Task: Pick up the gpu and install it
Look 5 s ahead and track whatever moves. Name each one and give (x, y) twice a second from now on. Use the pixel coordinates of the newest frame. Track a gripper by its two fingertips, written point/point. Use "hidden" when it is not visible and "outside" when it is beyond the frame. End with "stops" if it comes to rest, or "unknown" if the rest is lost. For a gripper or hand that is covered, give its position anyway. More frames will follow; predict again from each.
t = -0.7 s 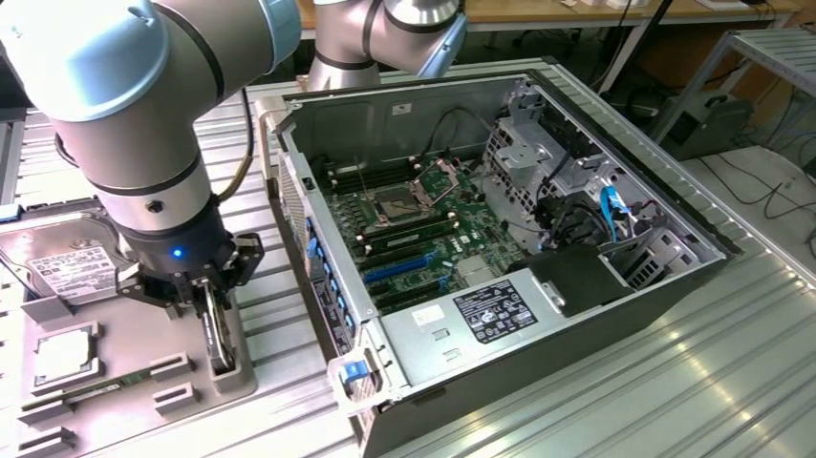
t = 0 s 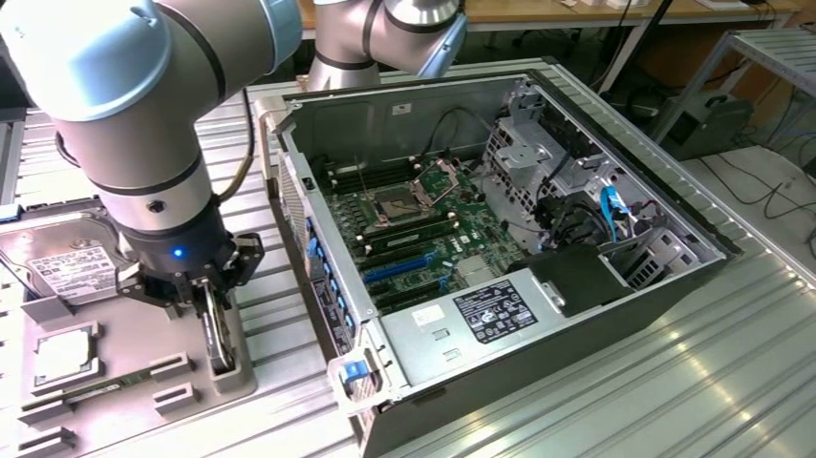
graphics card: (212, 310) (212, 310) (212, 310) (212, 310) (212, 310) (209, 307) (205, 300) (201, 294) (199, 286) (194, 274) (189, 261)
gripper: (223, 305)/(204, 311) (222, 305)/(203, 311) (222, 305)/(203, 311) (222, 305)/(203, 311) (222, 305)/(202, 311) (221, 302)/(201, 308) (219, 295)/(198, 301) (215, 287)/(194, 293) (213, 281)/(192, 287) (209, 271)/(187, 277) (204, 256)/(180, 262)

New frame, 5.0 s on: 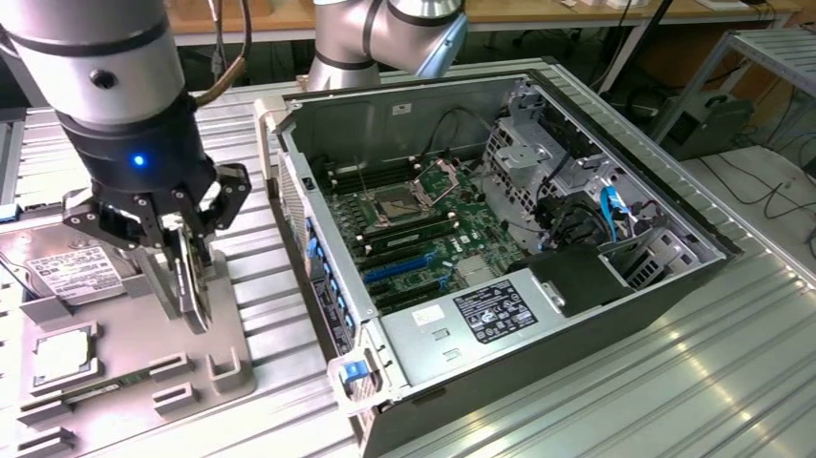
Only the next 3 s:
graphics card: (189, 261) (183, 247) (177, 233) (172, 217) (166, 201) (160, 187) (158, 182)
gripper: (204, 256)/(180, 262) (199, 243)/(174, 249) (193, 228)/(167, 234) (187, 211)/(160, 217) (180, 193)/(151, 199) (174, 177)/(144, 182) (172, 172)/(142, 177)

